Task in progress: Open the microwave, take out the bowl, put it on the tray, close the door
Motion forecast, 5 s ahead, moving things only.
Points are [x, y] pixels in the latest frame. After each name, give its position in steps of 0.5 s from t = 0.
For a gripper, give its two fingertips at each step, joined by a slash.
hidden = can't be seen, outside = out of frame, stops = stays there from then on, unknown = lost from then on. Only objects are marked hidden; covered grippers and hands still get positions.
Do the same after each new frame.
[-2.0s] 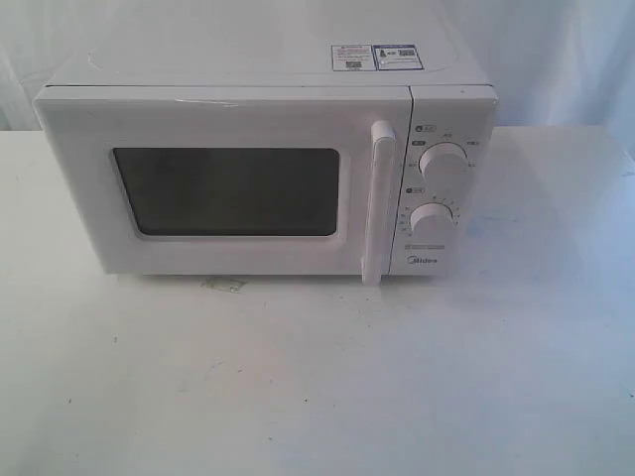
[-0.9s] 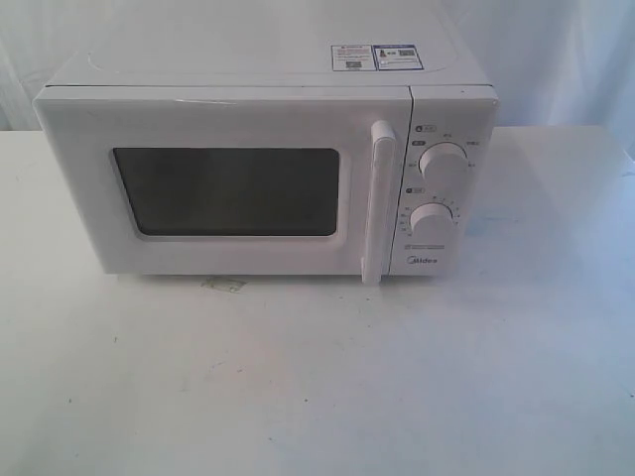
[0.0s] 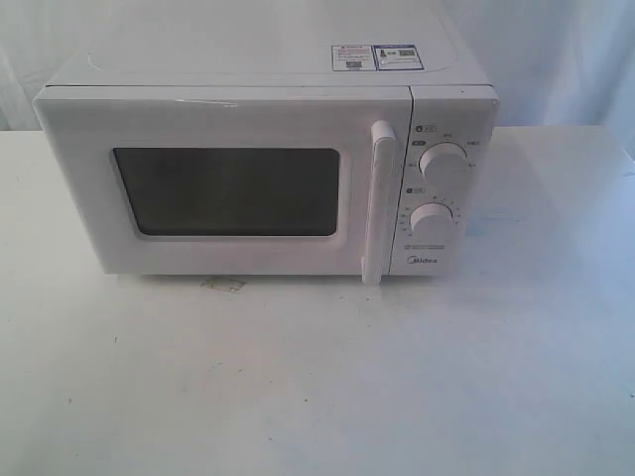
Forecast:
white microwave door: [229, 179] [229, 179] [229, 179] [229, 179] [229, 179] [229, 179] [229, 179] [229, 179] [227, 179] [227, 195] [227, 198]
robot's right gripper: outside [633, 97]/[633, 97] [373, 238]/[373, 238] [473, 124]/[473, 124] [405, 184]/[405, 184] [396, 175]/[397, 174] [387, 186]/[415, 163] [348, 190]/[376, 163] [341, 190]/[367, 166] [333, 215]/[339, 202] [337, 224]/[343, 210]

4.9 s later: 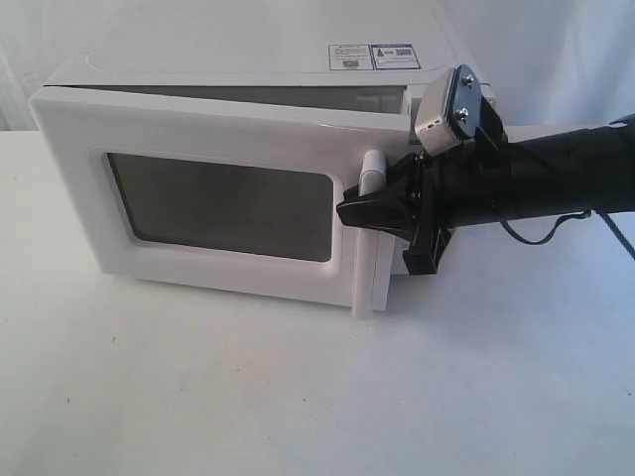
white microwave door: [227, 195] [225, 206] [226, 204] [227, 202] [217, 225] [149, 260] [57, 293] stops
robot's right gripper: [335, 218]/[340, 205] [361, 260]/[373, 239] [430, 179]/[437, 171] [427, 134]/[428, 134] [416, 165]/[416, 165] [362, 201]/[362, 201] [369, 183]/[369, 183] [271, 239]/[271, 238] [268, 265]/[268, 265] [224, 231]/[228, 198] [243, 243]/[251, 186]

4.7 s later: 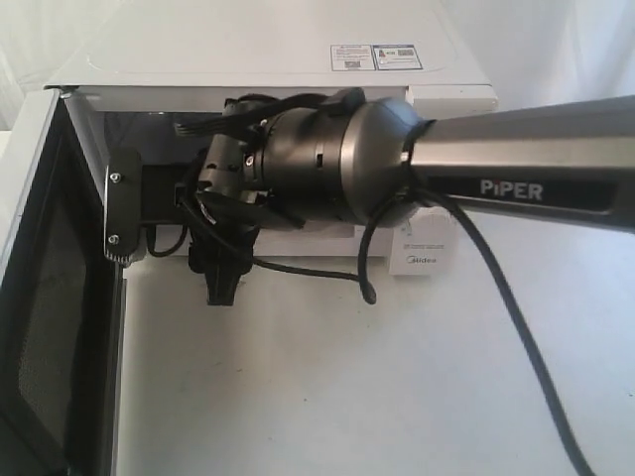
cream bowl: hidden hidden hidden hidden hidden [547, 351] [533, 367] [520, 383] [517, 384] [515, 385] [517, 390]
robot's right gripper: [215, 250]/[220, 188] [246, 229]/[256, 173] [258, 229]/[265, 192] [237, 233]/[238, 229] [346, 339]/[348, 335] [500, 387]/[503, 383] [481, 403]/[484, 399] [490, 429]/[504, 409] [482, 370]/[482, 369] [569, 208]/[570, 208] outside

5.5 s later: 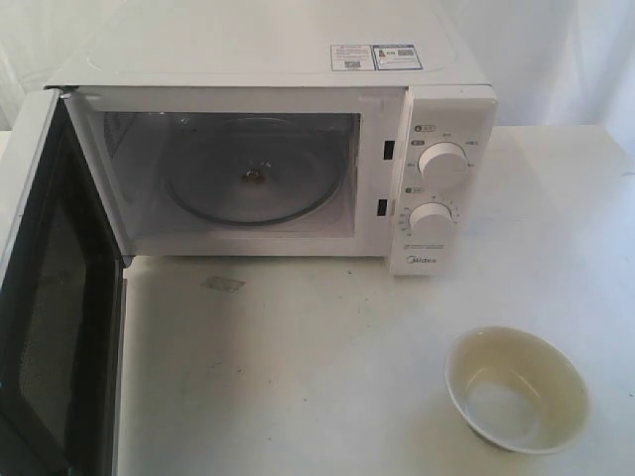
white microwave door: [57, 293] [57, 293] [57, 293] [57, 293] [119, 251] [198, 200] [229, 179] stops
robot's left gripper: outside outside outside outside [52, 196]/[52, 194] outside outside outside stops
robot's right gripper: outside outside outside outside outside [446, 294]/[446, 294] [299, 160]/[300, 160] [337, 119]/[337, 119] [328, 138]/[328, 138] [354, 113]/[354, 113] [354, 113]/[354, 113]

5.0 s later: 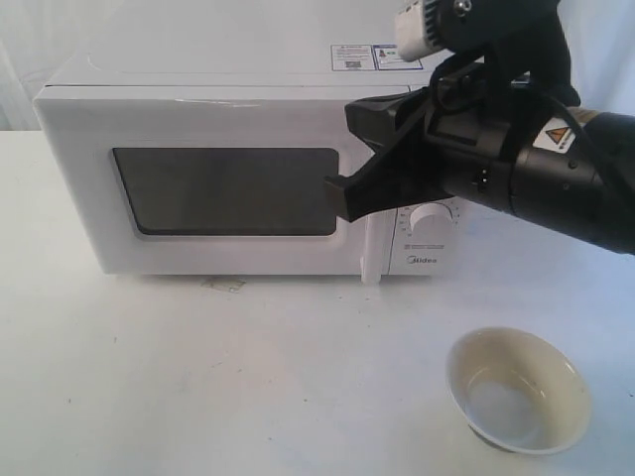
robot's right gripper: [354, 113]/[354, 113] [356, 108]/[356, 108] [547, 89]/[547, 89] outside [627, 360]/[627, 360] outside outside outside outside outside outside

